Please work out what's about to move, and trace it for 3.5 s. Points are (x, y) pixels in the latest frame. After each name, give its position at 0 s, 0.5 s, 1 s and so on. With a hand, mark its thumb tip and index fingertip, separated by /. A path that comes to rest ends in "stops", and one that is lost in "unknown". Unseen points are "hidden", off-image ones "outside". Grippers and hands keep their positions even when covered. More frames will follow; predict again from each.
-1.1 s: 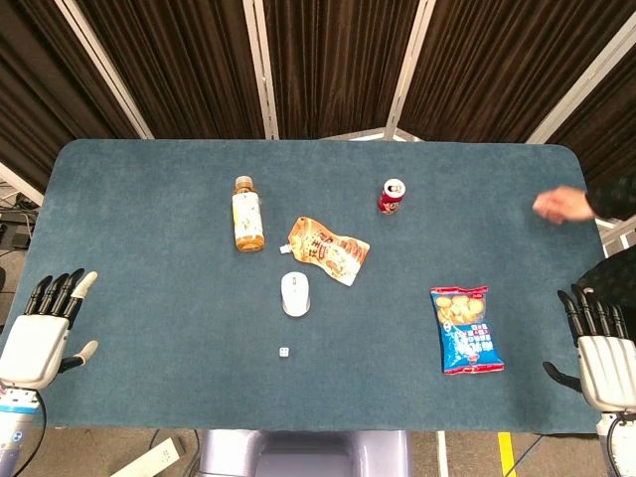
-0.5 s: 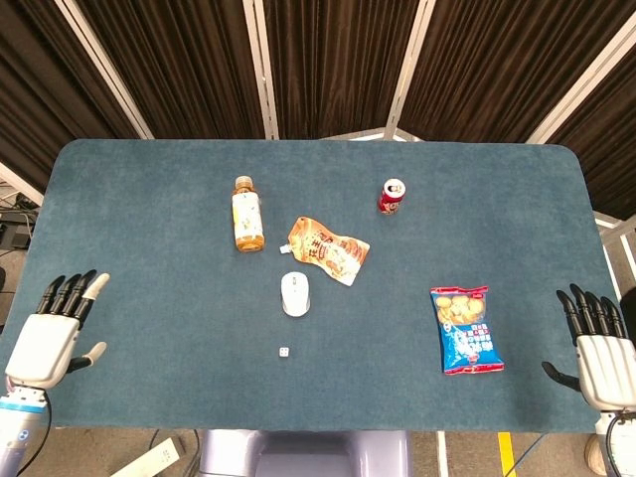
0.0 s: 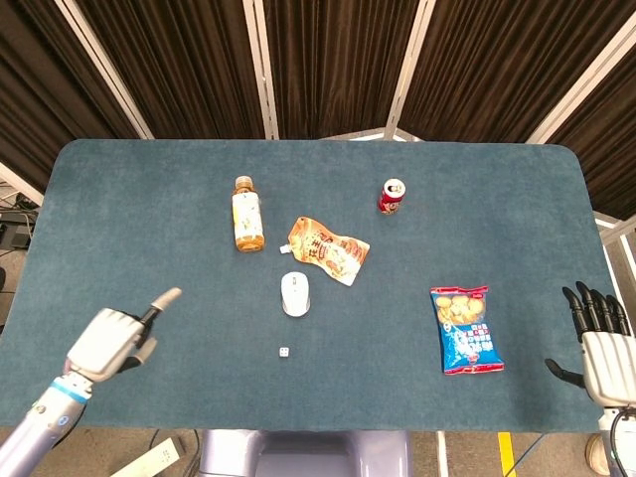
left robot hand: (154, 341)/(179, 290) (198, 357)/(235, 323) (230, 368)/(270, 341) (245, 372)/(282, 348) (247, 376)/(285, 352) (235, 377)/(274, 350) (201, 364)/(234, 324) (168, 346)/(196, 289)
right robot hand: (547, 361)/(563, 288) (555, 357)/(577, 285) (564, 356)/(589, 283) (569, 355)/(595, 282) (569, 354)/(596, 282) (566, 356)/(591, 283) (559, 358)/(582, 285) (555, 359)/(576, 286)

